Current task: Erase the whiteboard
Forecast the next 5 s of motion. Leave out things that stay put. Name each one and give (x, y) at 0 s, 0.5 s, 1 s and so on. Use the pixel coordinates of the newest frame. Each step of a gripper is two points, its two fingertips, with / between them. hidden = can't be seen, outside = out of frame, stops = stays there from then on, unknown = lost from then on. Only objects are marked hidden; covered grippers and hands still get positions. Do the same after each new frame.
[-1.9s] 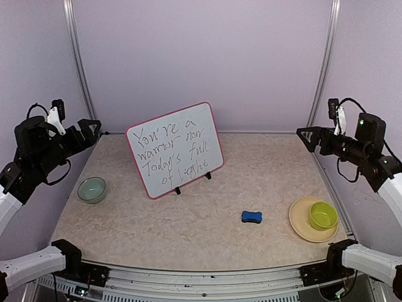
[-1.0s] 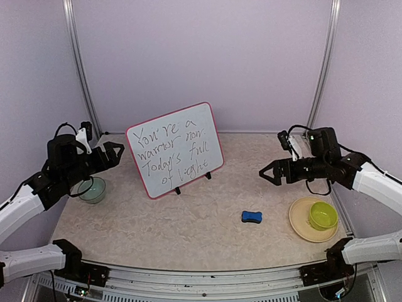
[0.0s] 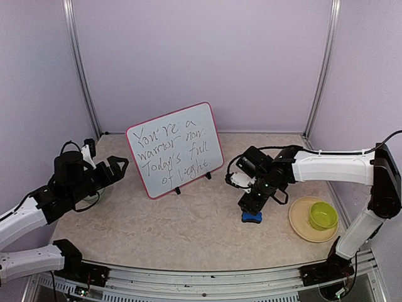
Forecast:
blue eraser: (252, 217) (252, 217) (252, 217) hidden hidden hidden hidden hidden hidden (247, 201) (251, 186)
robot's left gripper: (109, 171)/(127, 161) (119, 179)/(137, 170) (119, 182)/(137, 172) (118, 181)/(136, 171) (119, 186)/(137, 176) (120, 186)/(138, 176) (120, 187)/(138, 177) (120, 187)/(138, 177) (121, 189)/(139, 179) (127, 193)/(148, 187) (150, 201)/(177, 196)
robot's right gripper: (243, 211)/(254, 196) (245, 217)/(253, 202) (246, 221)/(254, 207) (248, 223)/(254, 211) (247, 222)/(252, 212) (247, 222)/(252, 212) (247, 222)/(252, 212) (248, 222)/(253, 213) (249, 220)/(252, 214) (246, 207)/(250, 202) (248, 183)/(253, 178)

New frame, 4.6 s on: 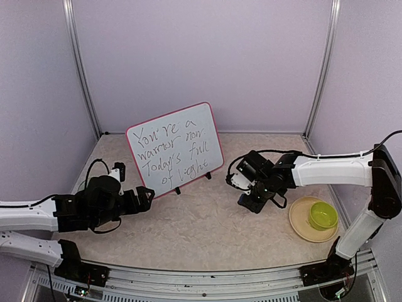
blue eraser: (247, 201) (252, 184) (257, 166) (260, 163) stops
robot's left gripper: (131, 196)/(153, 191) (151, 202)/(178, 196) (169, 203)/(192, 193) (166, 203)/(184, 194) (165, 202)/(180, 195) (167, 200)/(179, 194) (170, 198)/(180, 194) (170, 198)/(179, 193) (172, 195)/(177, 193) (169, 198)/(181, 192) (166, 194)/(177, 188)
robot's right gripper: (246, 205)/(250, 200) (249, 181)/(255, 176) (256, 168)/(263, 163) stops

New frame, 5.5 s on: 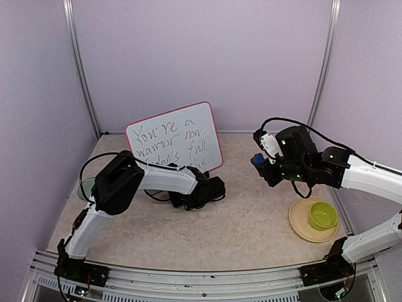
blue eraser: (261, 164) (261, 164) (260, 164) (260, 164) (259, 162) (260, 158) (259, 157) (257, 156) (252, 157) (239, 168) (228, 174)
pink-framed whiteboard: (176, 147) (175, 147) (181, 156) (186, 164) (192, 172) (197, 177) (200, 179) stops
robot's left gripper: (170, 191)/(176, 189) (171, 191)/(174, 190) (173, 200)/(176, 199) (179, 212)/(182, 210) (184, 221)/(188, 220) (190, 231)/(197, 228) (190, 238)/(210, 233) (177, 211)/(213, 206) (128, 154)/(151, 143) (141, 142)/(162, 136) (134, 137)/(150, 132)
robot's right gripper: (258, 167)/(266, 162) (258, 167)/(266, 162) (258, 167)/(266, 162) (258, 167)/(266, 162) (257, 167)/(265, 162) (257, 160)/(265, 155) (259, 160)/(267, 155) (261, 158)/(268, 153) (249, 160)/(256, 154) (237, 172)/(241, 165) (228, 178)/(230, 170)

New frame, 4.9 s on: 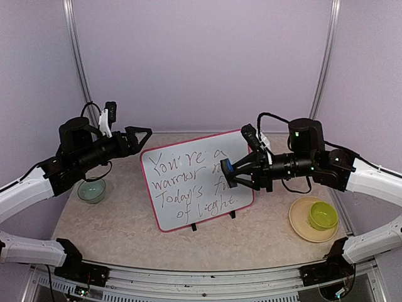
blue eraser: (229, 173) (222, 179) (222, 176) (224, 176) (221, 165) (207, 177) (208, 177) (190, 182) (185, 184) (184, 183) (181, 181)
robot's left gripper: (134, 136)/(151, 131) (138, 141)/(151, 138) (144, 148)/(152, 146) (149, 151)/(152, 150) (157, 164)/(158, 164) (167, 172)/(169, 172) (161, 169)/(169, 166) (164, 166)/(170, 163) (160, 168)/(169, 164) (160, 173)/(170, 170) (161, 172)/(167, 170)
robot's right gripper: (229, 177)/(231, 169) (223, 182)/(223, 175) (222, 179)/(224, 172) (223, 180)/(226, 173) (219, 169)/(223, 163) (206, 183)/(212, 174) (206, 182)/(213, 173) (189, 187)/(195, 177) (183, 190)/(190, 180) (182, 189)/(189, 179) (180, 187)/(187, 177)

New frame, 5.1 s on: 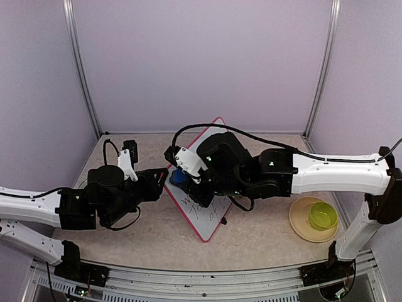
blue eraser: (181, 181) (177, 180) (177, 180) (177, 180) (204, 190) (251, 206) (255, 211) (257, 217) (258, 220) (259, 220) (259, 217)
robot's right gripper: (180, 187)/(187, 177) (176, 186)/(183, 176) (178, 186)/(185, 177) (176, 186)/(182, 176) (203, 191)/(210, 183) (251, 209)/(258, 203) (254, 222)/(263, 216) (254, 222)/(266, 215) (255, 222)/(264, 216) stops

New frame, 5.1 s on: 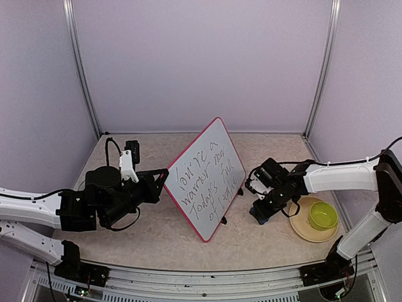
blue eraser: (259, 215) (247, 175) (211, 168) (187, 175) (181, 175) (179, 176) (181, 174) (182, 172) (185, 180) (188, 184) (180, 171)
robot's right gripper: (255, 215)/(261, 212) (244, 176)/(249, 172) (207, 169)/(212, 164) (182, 182)/(187, 175) (179, 176)/(184, 170) (181, 189)/(186, 183) (187, 196)/(192, 190) (181, 175)/(186, 170) (186, 187)/(191, 182) (187, 189)/(192, 184) (177, 175)/(182, 169)

